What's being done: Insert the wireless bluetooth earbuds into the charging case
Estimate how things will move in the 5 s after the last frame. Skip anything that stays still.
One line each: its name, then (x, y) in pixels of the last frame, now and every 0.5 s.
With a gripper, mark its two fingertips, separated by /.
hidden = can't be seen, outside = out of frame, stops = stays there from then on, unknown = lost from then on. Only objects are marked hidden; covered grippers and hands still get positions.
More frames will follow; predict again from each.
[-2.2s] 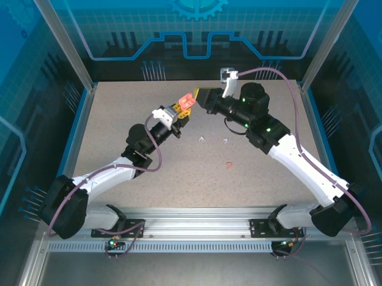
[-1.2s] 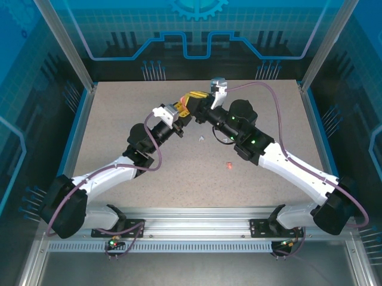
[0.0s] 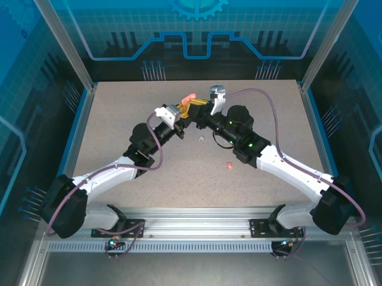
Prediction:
pink charging case: (189, 101) (189, 101) (188, 105) (185, 107) (182, 108) (180, 110) stops
robot's left gripper: (189, 106)/(192, 108) (189, 106)/(192, 108) (188, 107)/(191, 109) (183, 113)/(186, 115) (181, 115)/(184, 117) stops
robot's right gripper: (189, 103)/(192, 102) (187, 103)/(194, 101) (194, 96)/(207, 96) (235, 124)/(249, 131) (227, 158)/(240, 161) (226, 161)/(237, 163) (225, 162)/(233, 164) stops

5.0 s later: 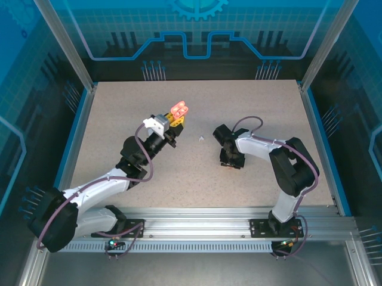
pink charging case: (179, 110) (179, 110) (180, 110) (181, 111) (186, 112) (195, 108) (199, 107) stops
pink earbud: (230, 166) (231, 167) hidden hidden hidden hidden hidden hidden (202, 101) stops
robot's left gripper: (179, 114)/(182, 116) (179, 114)/(182, 116) (179, 114)/(182, 116) (180, 115)/(183, 117) (185, 116)/(188, 119) (196, 112)/(199, 114) stops
robot's right gripper: (228, 165)/(234, 166) (227, 165)/(234, 166) (228, 165)/(232, 165) (229, 153)/(233, 153) (228, 110)/(233, 110) (215, 90)/(220, 89) (207, 95)/(211, 93) (204, 102)/(208, 100) (201, 105)/(205, 102) stops

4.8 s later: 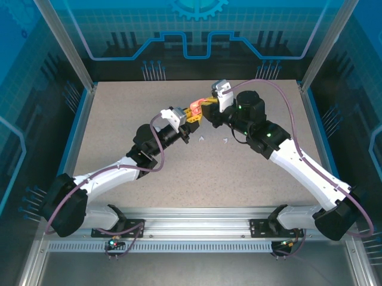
pink charging case: (199, 107) (199, 108) (199, 108) (199, 108) (200, 109) (203, 116) (203, 114) (217, 115) hidden hidden (223, 121)
pink earbud: (202, 101) (202, 103) hidden hidden (203, 110) hidden hidden hidden hidden hidden hidden
robot's left gripper: (198, 111)/(200, 114) (198, 112)/(201, 114) (198, 112)/(201, 114) (198, 112)/(201, 114) (199, 113)/(202, 115) (201, 116)/(203, 119) (201, 117)/(204, 118) (215, 118)/(217, 118) (227, 115)/(229, 114) (223, 120)/(225, 120) (216, 123)/(226, 122)
robot's right gripper: (202, 104)/(206, 101) (202, 106)/(207, 103) (201, 108)/(209, 102) (203, 102)/(216, 95) (199, 77)/(212, 75) (198, 105)/(207, 102) (233, 108)/(245, 110) (238, 120)/(249, 124) (237, 121)/(248, 125) (237, 120)/(248, 124) (237, 118)/(250, 123)

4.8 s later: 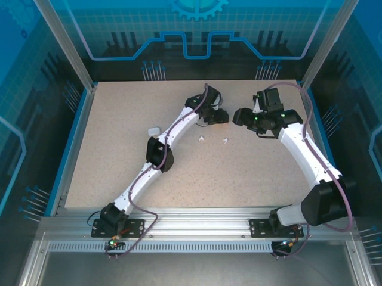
robot's left gripper: (219, 122)/(225, 122) (210, 116)/(221, 117) (196, 88)/(209, 89) (202, 88)/(216, 92) (204, 95)/(223, 104) (215, 84)/(235, 91) (192, 97)/(216, 106) (143, 139)/(166, 144) (135, 131)/(159, 134) (113, 126)/(135, 120) (108, 133)/(124, 120)
robot's right gripper: (236, 119)/(249, 124) (237, 117)/(251, 123) (225, 117)/(240, 121) (220, 119)/(235, 123) (219, 118)/(234, 121) (223, 114)/(239, 117) (220, 113)/(236, 116) (215, 118)/(230, 121) (197, 122)/(212, 123) (174, 120)/(190, 119) (160, 127)/(175, 125)

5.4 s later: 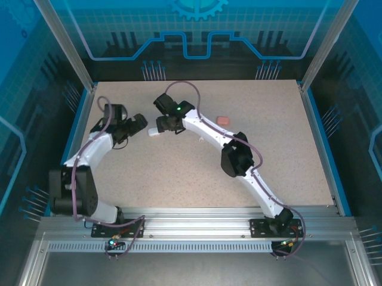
white charging case: (154, 132) (154, 132) (154, 132) (155, 132) (155, 133) (163, 141) (173, 151) (182, 161) stops
robot's left gripper: (127, 134)/(143, 123) (144, 128)/(163, 124) (148, 132)/(165, 129) (149, 134)/(162, 131) (150, 135)/(161, 133) (162, 144)/(173, 143) (175, 166)/(187, 166) (177, 164)/(192, 162) (152, 148)/(170, 139) (137, 154)/(152, 141) (139, 151)/(154, 139)
robot's right gripper: (163, 127)/(178, 125) (199, 114)/(216, 115) (213, 120)/(229, 123) (215, 120)/(231, 123) (216, 118)/(232, 121) (217, 124)/(233, 127) (218, 128)/(234, 131) (218, 132)/(235, 135) (195, 154)/(212, 154) (181, 162)/(198, 161) (176, 162)/(192, 162)

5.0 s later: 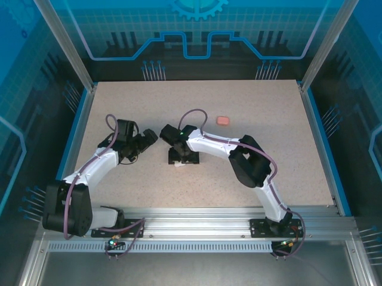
white charging case: (180, 163) (183, 163) (183, 163) (184, 159) (187, 149) (186, 144) (184, 138) (183, 134) stops
robot's left gripper: (139, 151)/(154, 139) (140, 151)/(154, 139) (140, 151)/(155, 138) (141, 150)/(155, 137) (150, 155)/(163, 144) (169, 151)/(179, 144) (176, 143)/(183, 140) (177, 139)/(183, 135) (179, 135)/(183, 133) (180, 134)/(182, 133) (183, 137)/(185, 136)
robot's right gripper: (176, 162)/(192, 162) (175, 163)/(192, 163) (175, 164)/(190, 164) (179, 164)/(189, 163) (182, 148)/(192, 149) (183, 129)/(193, 133) (179, 130)/(188, 136) (178, 130)/(187, 136) (177, 131)/(186, 137) (177, 130)/(186, 136) (191, 99)/(204, 111)

